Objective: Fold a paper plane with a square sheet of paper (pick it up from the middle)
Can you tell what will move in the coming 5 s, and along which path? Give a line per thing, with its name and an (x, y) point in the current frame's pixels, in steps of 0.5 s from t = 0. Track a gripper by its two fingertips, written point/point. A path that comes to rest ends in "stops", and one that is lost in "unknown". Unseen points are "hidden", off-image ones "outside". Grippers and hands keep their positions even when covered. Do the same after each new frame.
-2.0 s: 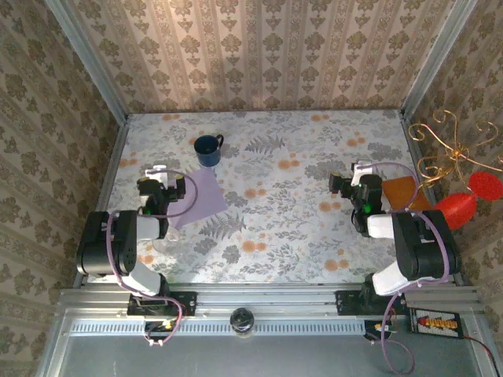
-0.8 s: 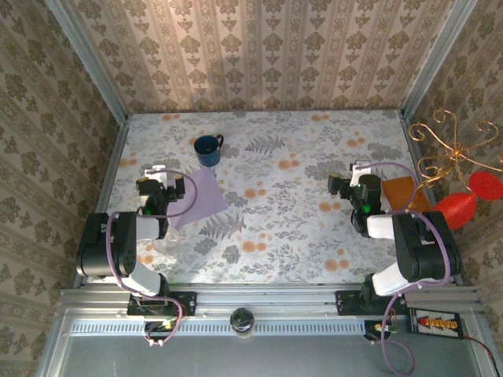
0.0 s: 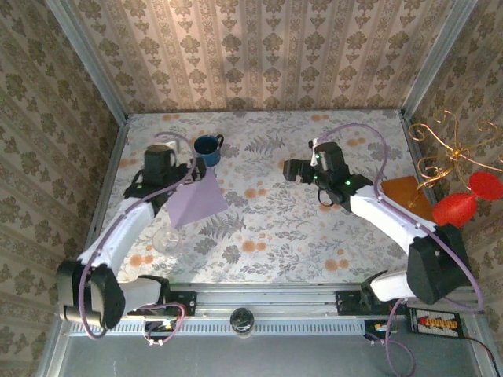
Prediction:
purple paper sheet: (193, 197) (193, 197) (203, 194) (253, 213) (254, 213) (254, 211) (259, 216) stops
robot's left gripper: (174, 168)/(199, 163) (195, 193)/(210, 189) (201, 192)/(212, 189) (250, 212)/(261, 212) (239, 207)/(254, 204) (234, 211)/(252, 208) (242, 208)/(264, 208) (249, 208)/(271, 214) (248, 210)/(268, 217) (248, 209)/(270, 217) (253, 213)/(270, 218)
robot's right gripper: (290, 164)/(317, 164) (284, 175)/(307, 180) (283, 176)/(305, 180) (292, 175)/(313, 183) (278, 195)/(288, 198) (272, 194)/(281, 198) (279, 193)/(290, 202) (306, 189)/(320, 202) (310, 191)/(325, 204) stops

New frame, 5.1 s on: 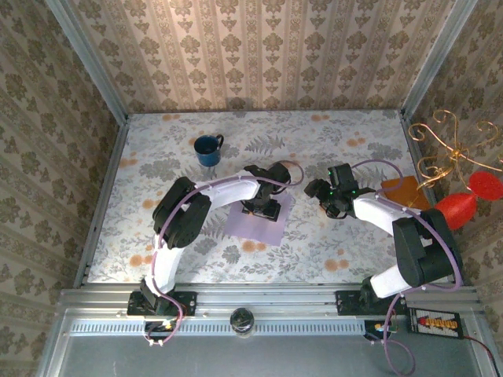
purple paper sheet: (259, 216) (254, 204) (254, 193) (261, 201) (258, 205) stops
robot's left gripper: (253, 212)/(270, 217) (252, 211)/(261, 213) (254, 184)/(259, 182) (250, 202)/(255, 200) (247, 206)/(253, 205) (246, 206)/(255, 206) stops
robot's right gripper: (310, 191)/(325, 204) (310, 191)/(325, 204) (303, 186)/(317, 198) (295, 188)/(309, 199) (287, 191)/(301, 200) (288, 193)/(302, 202) (288, 194)/(302, 203) (286, 197)/(300, 205) (280, 199)/(292, 206) (277, 199)/(287, 205) (271, 204)/(276, 207)

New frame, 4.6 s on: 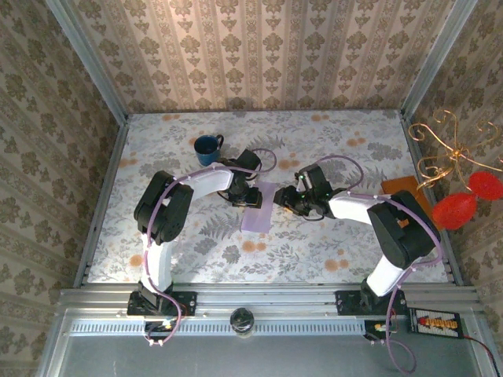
robot's left gripper: (246, 208)/(256, 209) (246, 208)/(256, 209) (246, 208)/(256, 209) (246, 208)/(256, 209) (230, 194)/(244, 193) (254, 202)/(257, 202) (259, 207)/(259, 207) (253, 209)/(253, 209) (229, 206)/(229, 206) (253, 204)/(253, 204) (230, 194)/(230, 194)
robot's right gripper: (275, 200)/(284, 204) (270, 203)/(273, 205) (268, 206)/(268, 206) (268, 207)/(268, 207) stops

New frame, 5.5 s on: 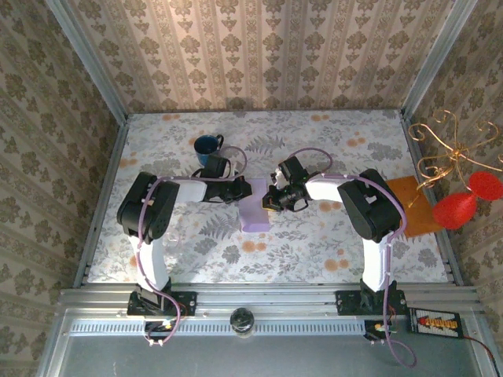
robot's left gripper: (252, 192)/(252, 192) (229, 186)/(229, 186) (251, 186)/(251, 186) (242, 183)/(242, 183) (232, 183)/(232, 183) (249, 203)/(249, 203) (242, 215)/(242, 215) (241, 213)/(241, 213) (238, 225)/(238, 225) (243, 216)/(243, 216) (241, 230)/(241, 230)

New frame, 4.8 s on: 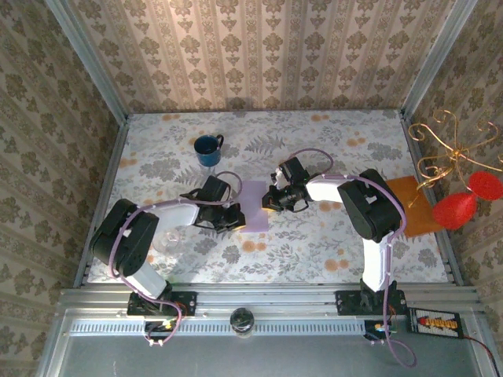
purple paper sheet: (253, 207) (253, 207) (262, 210) (262, 210) (263, 210) stops
robot's left gripper: (245, 224)/(245, 224) (230, 235)/(230, 235) (232, 214)/(240, 210) (248, 199)/(255, 195) stops
robot's right gripper: (266, 211)/(266, 211) (266, 209)/(266, 209) (272, 200)/(279, 202) (286, 219)/(295, 225) (281, 224)/(289, 228) (277, 228)/(283, 232) (274, 227)/(277, 230) (278, 230)/(278, 230) (276, 226)/(276, 226) (269, 219)/(269, 219) (258, 215)/(258, 215)

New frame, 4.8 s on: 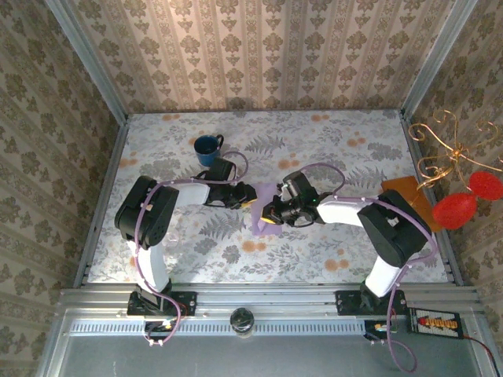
robot's left gripper: (252, 201)/(257, 198) (252, 202)/(257, 199) (252, 202)/(257, 199) (252, 202)/(257, 199) (252, 202)/(257, 199) (252, 202)/(257, 199) (252, 202)/(257, 199) (251, 201)/(256, 198) (236, 182)/(242, 179) (245, 195)/(247, 194) (255, 209)/(255, 209)
robot's right gripper: (262, 216)/(262, 216) (259, 213)/(259, 213) (258, 213)/(258, 213) (259, 212)/(259, 212) (259, 211)/(259, 211) (259, 211)/(259, 211) (259, 212)/(259, 212) (259, 212)/(259, 212) (254, 208)/(259, 212) (258, 211)/(260, 212) (260, 212)/(260, 212)

